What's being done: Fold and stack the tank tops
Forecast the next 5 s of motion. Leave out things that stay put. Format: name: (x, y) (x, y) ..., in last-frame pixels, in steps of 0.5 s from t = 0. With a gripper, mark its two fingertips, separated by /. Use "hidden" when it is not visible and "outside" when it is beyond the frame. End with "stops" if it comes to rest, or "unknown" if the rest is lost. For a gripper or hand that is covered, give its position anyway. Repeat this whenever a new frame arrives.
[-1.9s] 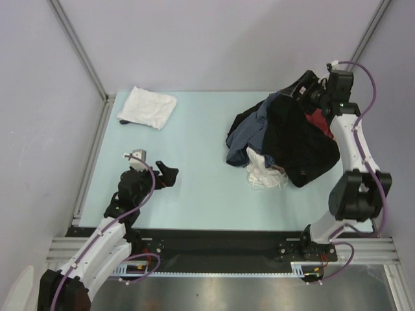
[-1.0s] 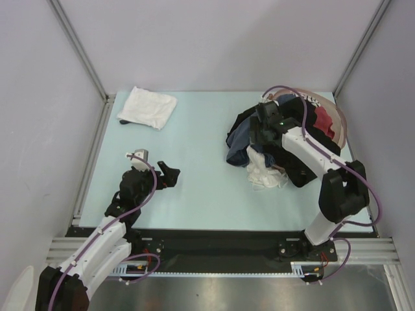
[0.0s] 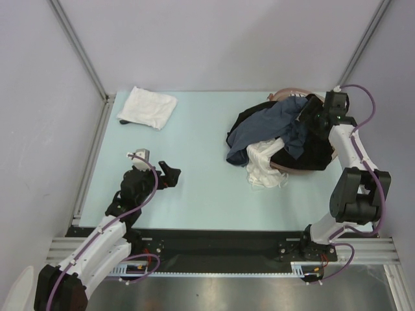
blue printed tank top: (267, 128) (267, 128) (265, 127) (215, 132) (179, 162) (192, 179) stops
crumpled white tank top: (265, 163) (265, 163) (265, 163) (265, 162) (265, 161) (264, 155) (263, 147) (262, 146) (272, 141) (305, 127) (300, 128)
robot's left gripper: (161, 171)/(179, 170) (162, 172)/(180, 170) (162, 171)/(180, 170) (161, 171)/(179, 170) (139, 172)/(157, 163) (136, 178)/(156, 168) (140, 177)/(159, 168) (141, 175)/(161, 167) stops
robot's right gripper: (296, 119)/(311, 130) (267, 117)/(288, 120) (263, 126)/(263, 126) (213, 92)/(213, 92) (197, 125)/(197, 125) (208, 164)/(223, 160) (243, 182)/(265, 180) (254, 176)/(269, 177) (239, 140)/(239, 140) (262, 115)/(282, 119) (238, 140)/(251, 138)

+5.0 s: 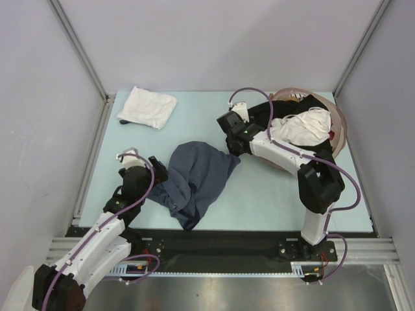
black garment: (284, 130) (285, 130) (285, 130) (285, 130) (285, 129) (287, 120) (290, 130) (290, 130) (291, 129) (297, 127) (313, 120)
crumpled white tank top: (300, 128) (299, 128) (299, 128) (299, 128) (299, 128) (297, 129) (302, 127) (306, 125) (308, 126) (315, 125) (331, 121)
pink laundry basket: (298, 131) (298, 131) (298, 131) (298, 131) (298, 131) (298, 131) (298, 131) (298, 131) (298, 131) (302, 130) (319, 123)
robot's right gripper: (239, 139)/(252, 137) (227, 150)/(238, 142) (236, 150)/(242, 138) (242, 159)/(245, 146) (234, 139)/(234, 139) (311, 96)/(311, 96) (292, 137)/(307, 141) (288, 154)/(305, 160) (262, 159)/(280, 156) (261, 152)/(261, 152) (266, 116)/(266, 116)

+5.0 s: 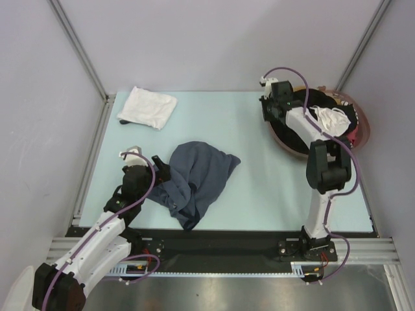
blue printed tank top: (193, 180) (193, 180) (193, 180) (193, 180) (193, 180) (193, 180) (193, 180) (190, 177) (180, 162) (179, 152) (199, 173)
black garment: (313, 120) (310, 108) (310, 108) (309, 107) (308, 105) stops
crumpled white tank top: (331, 121) (326, 112) (308, 111) (308, 109) (308, 107) stops
pink laundry basket: (319, 123) (315, 113) (311, 115) (312, 113) (312, 111) stops
robot's left gripper: (149, 172)/(168, 166) (149, 172)/(168, 166) (152, 173)/(171, 167) (161, 178)/(181, 173) (161, 178)/(181, 174) (160, 181)/(181, 177) (164, 184)/(182, 180) (162, 177)/(162, 177) (110, 128)/(110, 128) (98, 106)/(98, 106) (150, 136)/(170, 128)
robot's right gripper: (266, 116)/(266, 116) (263, 88)/(273, 85) (229, 117)/(250, 111) (276, 158)/(291, 162) (292, 138)/(305, 144) (261, 143)/(274, 145) (241, 160)/(253, 161) (235, 162)/(235, 162) (256, 150)/(256, 150) (272, 142)/(272, 142) (237, 140)/(237, 140)

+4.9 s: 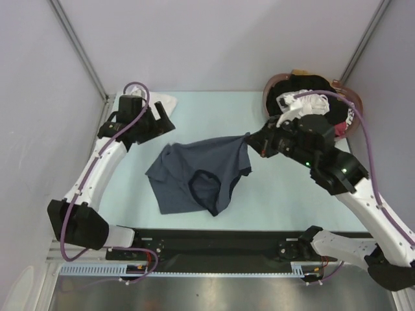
blue printed tank top: (200, 173) (198, 174) (198, 173) (196, 174) (190, 176) (179, 179) (179, 179) (179, 179) (179, 179) (177, 176) (167, 165)
robot's left gripper: (153, 135)/(172, 126) (187, 173)/(207, 177) (208, 193)/(223, 197) (195, 179)/(195, 179) (120, 154)/(121, 154) (128, 163)/(143, 151) (173, 166)/(188, 163) (187, 160)/(195, 159) (190, 161)/(194, 161) (191, 158)/(191, 158) (178, 116)/(178, 116)
robot's right gripper: (245, 138)/(245, 138) (226, 130)/(226, 130) (228, 126)/(228, 126) (234, 128)/(235, 128) (228, 139)/(242, 139) (218, 177)/(232, 175) (219, 183)/(220, 183) (218, 185)/(221, 184) (220, 184)/(222, 183) (219, 184)/(226, 183) (205, 189)/(214, 185)

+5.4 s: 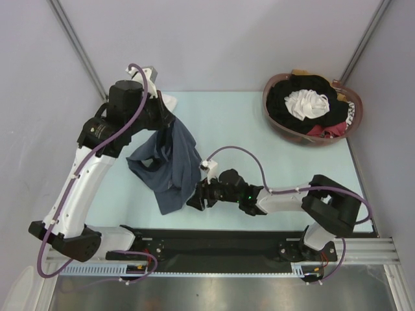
blue printed tank top: (168, 163) (166, 161) (177, 156) (184, 175) (185, 179) (185, 179) (185, 178) (187, 163) (188, 145) (187, 172) (201, 191)
robot's left gripper: (173, 116)/(173, 116) (167, 109)/(167, 109) (145, 104)/(145, 104) (141, 130)/(141, 130) (145, 144)/(145, 144) (142, 145)/(142, 145) (142, 144)/(142, 144) (136, 141)/(136, 141) (99, 107)/(99, 107) (63, 128)/(63, 128) (143, 122)/(143, 122)
robot's right gripper: (187, 202)/(195, 195) (181, 191)/(181, 191) (215, 153)/(215, 153) (221, 196)/(229, 191) (216, 211)/(223, 210) (210, 201)/(216, 202) (214, 198)/(214, 198) (236, 161)/(236, 161) (270, 95)/(270, 95) (336, 122)/(336, 122) (272, 116)/(272, 116)

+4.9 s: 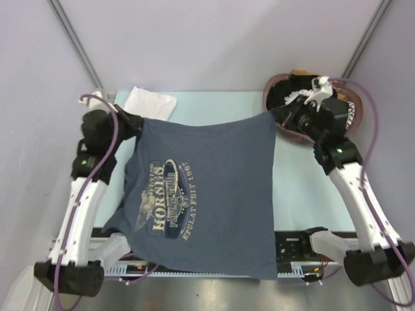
blue printed tank top: (200, 194) (208, 170) (212, 132) (216, 106) (210, 116) (207, 147) (198, 114) (200, 151) (207, 174) (211, 164) (213, 161)
robot's left gripper: (139, 116)/(139, 116) (158, 114)/(158, 114) (158, 85)/(158, 85) (128, 45)/(128, 45) (116, 72)/(116, 72) (155, 90)/(155, 90) (119, 76)/(119, 76) (107, 101)/(107, 101) (148, 101)/(148, 101) (165, 103)/(165, 103) (153, 101)/(169, 91)
robot's right gripper: (273, 110)/(273, 110) (267, 96)/(267, 96) (266, 79)/(266, 79) (312, 40)/(312, 40) (322, 59)/(322, 59) (284, 74)/(284, 74) (297, 69)/(297, 69) (313, 101)/(313, 101) (275, 96)/(275, 96) (263, 91)/(263, 91) (260, 87)/(267, 95)

